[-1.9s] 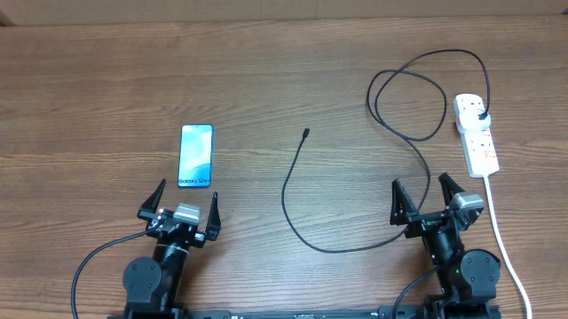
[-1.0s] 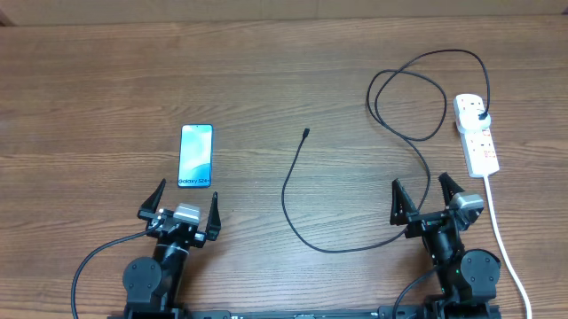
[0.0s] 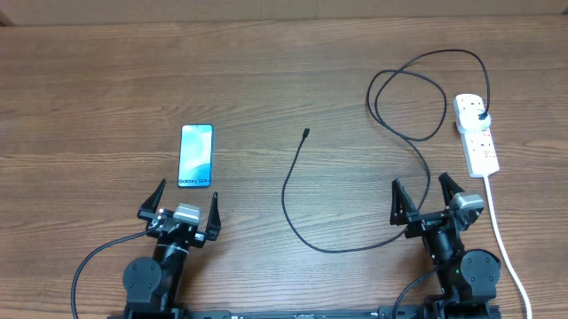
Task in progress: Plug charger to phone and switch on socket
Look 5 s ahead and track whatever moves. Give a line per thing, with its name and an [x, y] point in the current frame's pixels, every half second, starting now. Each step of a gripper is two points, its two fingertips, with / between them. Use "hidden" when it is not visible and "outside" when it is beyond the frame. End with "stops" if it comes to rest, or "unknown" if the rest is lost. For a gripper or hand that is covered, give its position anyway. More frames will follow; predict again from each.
robot's left gripper: [166, 181]/[214, 193] [166, 181]/[214, 193] [166, 182]/[214, 193] [159, 174]/[210, 184] [157, 146]/[208, 158] [166, 122]/[214, 130] [179, 125]/[223, 129] [179, 143]/[219, 146] [181, 150]/[219, 154] [171, 154]/[209, 156] [175, 153]/[213, 153]

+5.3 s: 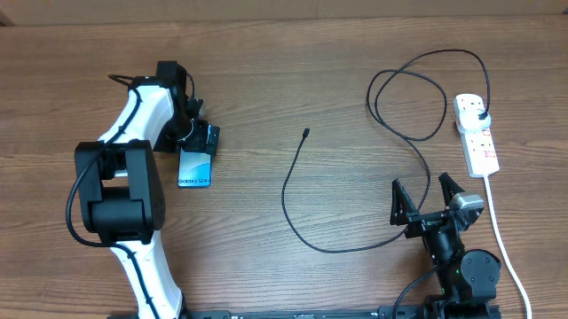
blue-screen Galaxy phone: [195, 156] [198, 158] [204, 163] [212, 169] [214, 170] [214, 170] [215, 170] [218, 169] [220, 168] [230, 166] [247, 163]
robot's left gripper: [177, 152]/[215, 153] [180, 153]/[211, 155] [188, 165]/[220, 159] [198, 172]/[227, 159] [199, 174]/[231, 158] [198, 175]/[229, 162] [201, 174]/[230, 163] [203, 173]/[231, 163] [205, 170]/[234, 160] [214, 173]/[242, 161] [241, 171]/[266, 153]

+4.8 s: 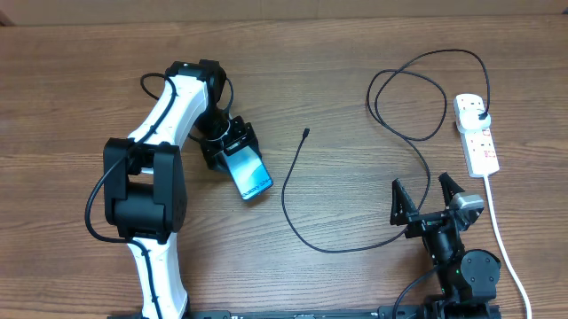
blue-screen Galaxy phone: [243, 165] [254, 160] [256, 156] [253, 151] [261, 144] [271, 136] [272, 126] [265, 121] [265, 123] [263, 127] [270, 147]
robot's left gripper: [233, 172]/[259, 156] [246, 168]/[269, 149] [249, 164]/[270, 143] [246, 163]/[263, 138] [248, 162]/[264, 135] [271, 148]/[281, 117] [271, 139]/[276, 105] [265, 136]/[269, 103] [265, 136]/[269, 103] [262, 143]/[268, 110] [262, 165]/[274, 137]
robot's right gripper: [396, 182]/[440, 175] [396, 182]/[440, 175] [396, 182]/[440, 175] [389, 185]/[427, 177] [379, 174]/[413, 167] [377, 157]/[409, 161] [374, 159]/[405, 163] [373, 162]/[403, 166] [372, 163]/[403, 167] [372, 162]/[402, 169] [340, 154]/[360, 162]

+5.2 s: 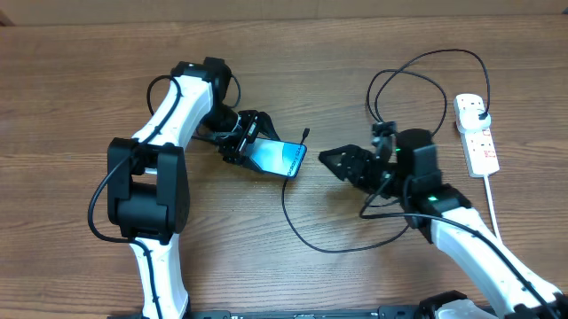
blue-screen Galaxy phone: [272, 156] [279, 162] [285, 168] [288, 168] [292, 165] [309, 149] [351, 95] [350, 63] [343, 73] [340, 73] [336, 74]
robot's left gripper: [264, 169]/[276, 142] [272, 177]/[287, 151] [278, 180]/[293, 154] [279, 180]/[294, 154] [277, 183]/[296, 151] [286, 161]/[311, 128] [319, 95]/[332, 67] [335, 79]/[342, 54] [336, 73]/[340, 58] [337, 66]/[338, 63] [337, 65]/[337, 64]
robot's right gripper: [321, 157]/[337, 166] [302, 164]/[315, 173] [300, 169]/[307, 175] [299, 171]/[301, 173] [300, 170]/[300, 170] [320, 153]/[320, 153] [359, 105]/[359, 105] [354, 78]/[354, 78] [345, 85]/[345, 85] [342, 86]/[342, 86] [342, 80]/[340, 88]

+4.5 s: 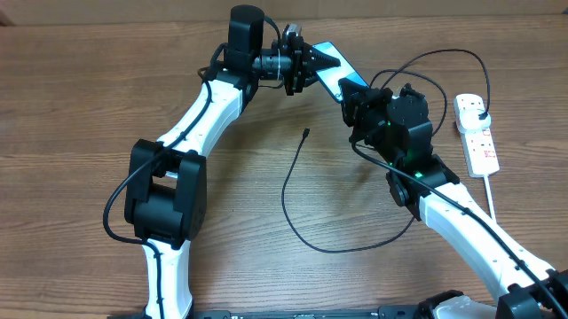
blue-screen Galaxy phone: [340, 73] [336, 74] [302, 92] [260, 113] [206, 94] [214, 96] stops
black charger cable plug: [306, 133] [306, 133] [306, 133] [306, 133] [306, 133] [306, 133] [306, 133] [306, 133] [306, 133] [304, 134] [320, 125]
robot's left gripper: [337, 66]/[338, 63] [337, 65]/[337, 64] [323, 82]/[323, 82] [259, 106]/[259, 106] [208, 85]/[208, 85] [217, 85]/[217, 85] stops
robot's right gripper: [342, 86]/[342, 86] [342, 80]/[340, 88] [337, 94]/[341, 118] [336, 147]/[359, 166] [326, 159]/[342, 166] [310, 122]/[318, 127] [298, 136]/[307, 142] [299, 138]/[307, 143] [299, 136]/[306, 140] [302, 141]/[302, 141] [318, 133]/[319, 133]

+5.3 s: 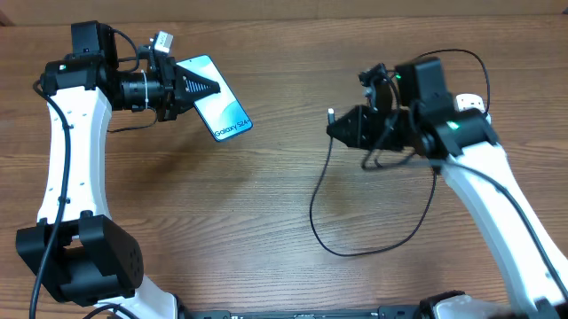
blue-screen Galaxy phone: [215, 98] [233, 104] [252, 111] [257, 107] [263, 103] [268, 99] [278, 103] stops
black charger cable plug: [331, 116] [343, 155] [338, 185] [323, 179] [308, 173] [293, 167] [290, 166] [291, 161] stops
robot's left gripper: [217, 88]/[217, 87] [236, 93]/[236, 93] [258, 100]/[258, 100] [267, 105]/[267, 104] [271, 102]/[271, 101] [274, 89]/[274, 89] [284, 93]/[285, 92] [286, 93]/[286, 93] stops
robot's right gripper: [332, 132]/[332, 132] [343, 174]/[343, 174] [338, 200]/[338, 200] [323, 204]/[323, 204] [308, 199]/[308, 199] [295, 182]/[295, 182] [293, 180]/[293, 180] [293, 174]/[293, 174] stops

